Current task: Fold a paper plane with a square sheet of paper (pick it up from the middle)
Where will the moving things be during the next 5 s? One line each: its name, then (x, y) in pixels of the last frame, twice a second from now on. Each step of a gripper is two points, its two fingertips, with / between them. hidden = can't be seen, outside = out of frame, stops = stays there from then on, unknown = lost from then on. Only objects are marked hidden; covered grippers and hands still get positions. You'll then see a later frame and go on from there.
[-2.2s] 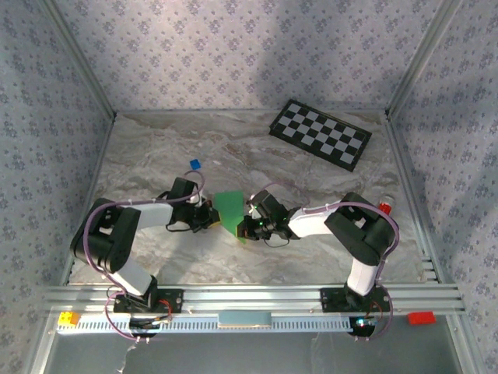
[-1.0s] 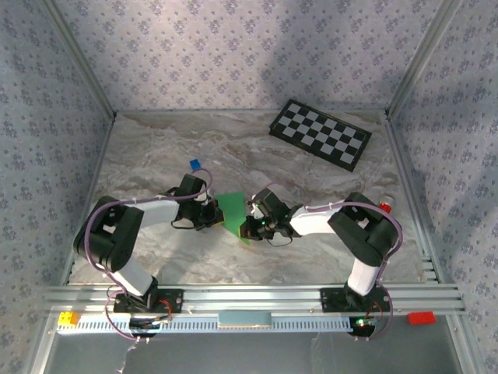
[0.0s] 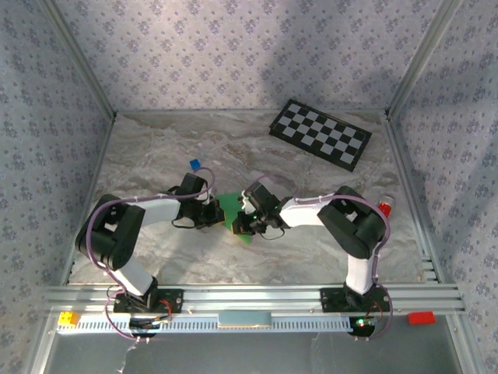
robot's left gripper: (224, 220)/(224, 220) (224, 220)/(224, 220) (224, 220)/(224, 220) (222, 223)/(222, 223) (210, 219)/(217, 214) (208, 217)/(216, 212) (209, 219)/(217, 214) (210, 217)/(218, 212) (213, 217)/(221, 210) (215, 216)/(222, 210) (221, 211)/(222, 210)
robot's right gripper: (233, 232)/(234, 232) (231, 231)/(231, 231) (240, 239)/(241, 239) (256, 234)/(257, 234) (248, 222)/(255, 223) (240, 222)/(246, 222) (243, 223)/(246, 223) (244, 220)/(244, 220) stops

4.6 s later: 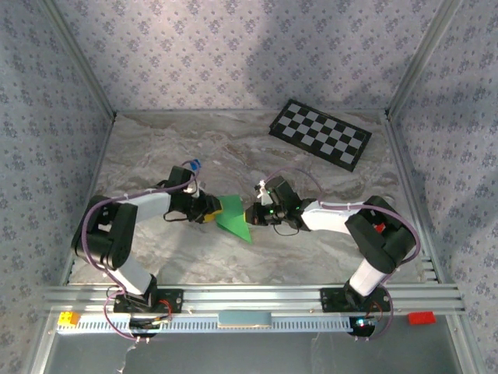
robot's right gripper: (245, 217)/(245, 217) (247, 219)/(251, 219) (251, 222)/(259, 219) (237, 235)/(244, 228) (236, 232)/(242, 225) (238, 229)/(240, 227) (239, 228)/(239, 228) (239, 228)/(240, 228) (239, 227)/(239, 227) (236, 224)/(236, 224) (234, 224)/(234, 224)

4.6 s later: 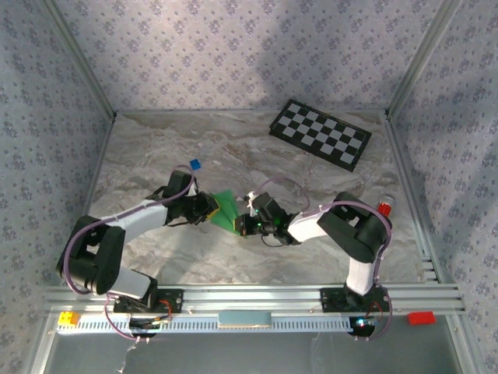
robot's left gripper: (215, 211)/(218, 208) (221, 210)/(222, 208) (226, 206)/(227, 205) (227, 207)/(228, 206) (228, 207)/(229, 205) (221, 204)/(222, 204) (219, 215)/(219, 215) (218, 216)/(218, 216) (217, 217)/(217, 217) (219, 209)/(220, 208) (220, 212)/(220, 212)

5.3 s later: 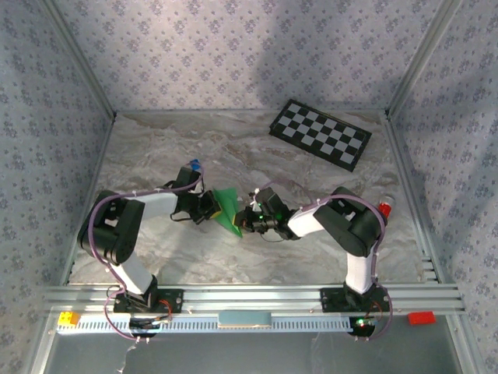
robot's left gripper: (220, 212)/(220, 212) (218, 215)/(218, 215) (217, 215)/(217, 215) (218, 207)/(219, 206) (228, 205)/(229, 205) stops
robot's right gripper: (234, 222)/(234, 222) (235, 224)/(235, 224) (234, 224)/(234, 224) (234, 223)/(234, 223) (234, 223)/(234, 224) (234, 223)/(234, 224) (234, 224)/(234, 224) (234, 224)/(234, 224) (233, 225)/(235, 226) (237, 228)/(238, 228) (239, 229)/(241, 230)

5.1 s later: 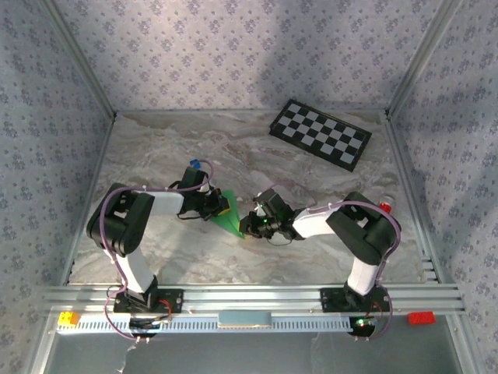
robot's right gripper: (239, 230)/(241, 231) (241, 231)/(242, 231) (244, 232)/(246, 233) (245, 233)/(246, 233) (234, 223)/(235, 223) (234, 230)/(235, 230) (236, 231)/(236, 231) (246, 237)/(246, 237) (243, 229)/(243, 229) (233, 221)/(233, 221) (237, 223)/(237, 223)

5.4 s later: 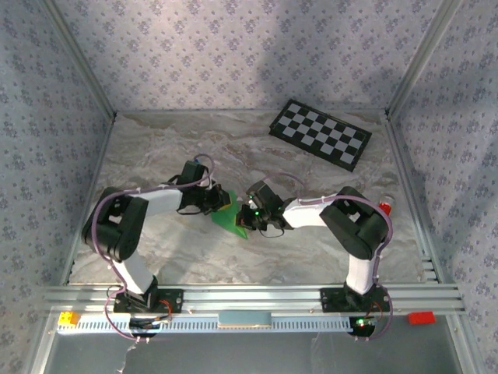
robot's left gripper: (230, 204)/(231, 203) (233, 212)/(233, 212) (232, 217)/(232, 217) (232, 217)/(232, 217) (229, 213)/(229, 213) (224, 208)/(224, 208) (218, 200)/(218, 200) (212, 196)/(212, 196) (200, 187)/(201, 187) (226, 204)/(226, 204) (218, 204)/(218, 204)

